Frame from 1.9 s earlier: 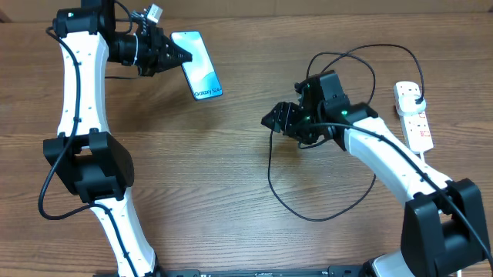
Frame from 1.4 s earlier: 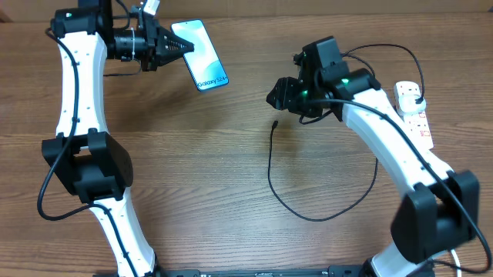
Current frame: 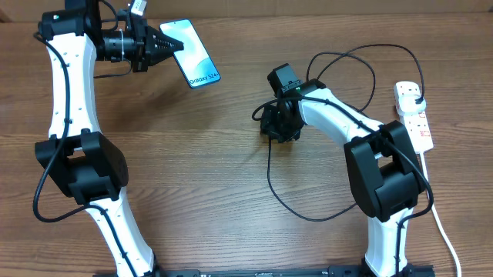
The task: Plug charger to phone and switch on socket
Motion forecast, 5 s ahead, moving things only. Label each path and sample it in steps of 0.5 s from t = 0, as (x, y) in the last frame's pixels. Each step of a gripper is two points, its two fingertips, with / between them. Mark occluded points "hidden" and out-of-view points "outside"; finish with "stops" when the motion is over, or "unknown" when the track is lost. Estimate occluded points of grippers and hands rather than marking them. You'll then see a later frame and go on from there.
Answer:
Galaxy smartphone: (190, 54) (190, 54) (190, 55) (193, 52) (206, 49) (229, 52) (228, 49) (231, 48) (240, 50) stops
robot's left gripper: (181, 46)/(181, 46) (181, 46)/(181, 46) (181, 46)/(181, 46) (183, 44)/(183, 44) (199, 40)/(199, 40) (218, 42)/(218, 42) (219, 41)/(219, 40) (221, 39)/(221, 39) (231, 40)/(231, 40) stops
robot's right gripper: (264, 132)/(273, 135) (265, 131)/(273, 134) (267, 133)/(267, 133) (263, 120)/(263, 120) (265, 122)/(265, 122) (256, 112)/(256, 112) (255, 109)/(255, 109) (255, 109)/(255, 109) stops

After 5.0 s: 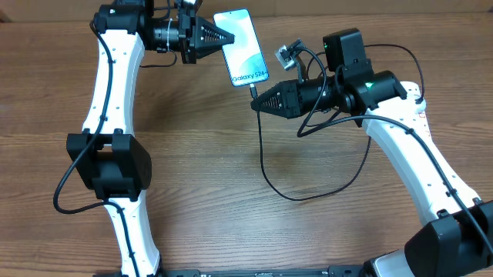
Galaxy smartphone: (241, 48) (242, 48) (242, 47) (241, 46) (242, 47) (240, 54) (230, 75) (234, 98) (238, 109) (238, 116) (234, 117)
black charger cable: (339, 113) (339, 113) (339, 113) (339, 113) (339, 113) (338, 115) (335, 119) (333, 123) stops
robot's left gripper: (232, 38)/(232, 38) (233, 38)/(233, 38) (233, 38)/(233, 37) (233, 38)/(233, 37) (234, 38)/(234, 38) (233, 42)/(233, 42) (223, 66)/(223, 66) (234, 96)/(234, 96) (237, 109)/(237, 108) (229, 109)/(233, 107) (217, 110)/(229, 107)
robot's right gripper: (255, 105)/(255, 105) (255, 104)/(255, 104) (256, 102)/(256, 102) (255, 99)/(255, 99) (255, 99)/(255, 99) (260, 104)/(266, 105) (267, 110)/(279, 111) (271, 112)/(284, 114) stops

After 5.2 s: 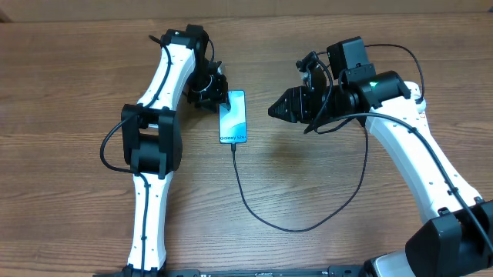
robot's left gripper: (216, 110)/(228, 107) (201, 107)/(215, 105) (185, 65)/(204, 62) (171, 58)/(198, 54) (158, 58)/(202, 53) (155, 64)/(200, 60) stops
robot's right gripper: (272, 113)/(286, 114) (272, 112)/(286, 114) (272, 113)/(286, 114) (274, 115)/(288, 116) (292, 108)/(308, 110) (331, 96)/(347, 101) (377, 94)/(384, 97) (406, 96)/(406, 96) (416, 100)/(416, 100) (440, 107)/(440, 107) (431, 110)/(431, 110)

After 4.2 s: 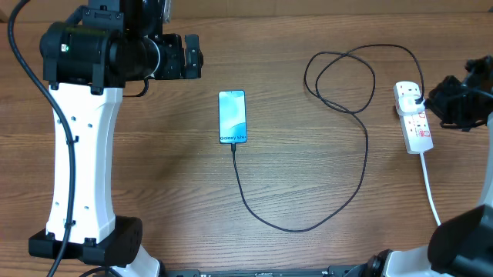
robot's right gripper: (428, 104)/(428, 104) (436, 108)/(436, 108) (427, 112)/(427, 112) (428, 115)/(428, 115) (429, 113)/(429, 113) (429, 113)/(429, 113) (426, 115)/(426, 115) stops

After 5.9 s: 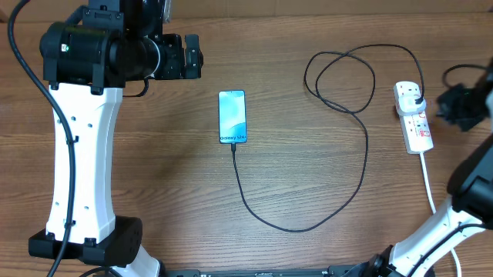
robot's right gripper: (443, 113)/(443, 113) (462, 83)/(462, 83) (407, 75)/(407, 75) (375, 79)/(375, 79) (383, 87)/(383, 87) (402, 119)/(402, 119) (385, 128)/(432, 143) (392, 122)/(440, 137) (410, 66)/(460, 78) (388, 111)/(432, 117) (365, 140)/(406, 142)

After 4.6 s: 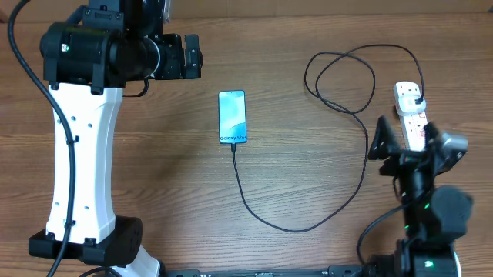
robot's left gripper: (154, 64)/(200, 60) (154, 64)/(200, 60) (154, 64)/(200, 60) (154, 64)/(200, 60) (154, 65)/(200, 60) (147, 46)/(195, 49) (124, 94)/(171, 100) (133, 143)/(177, 151) (133, 159)/(176, 165) stops
robot's right gripper: (381, 120)/(424, 125) (363, 143)/(403, 145) (353, 154)/(391, 155) stops

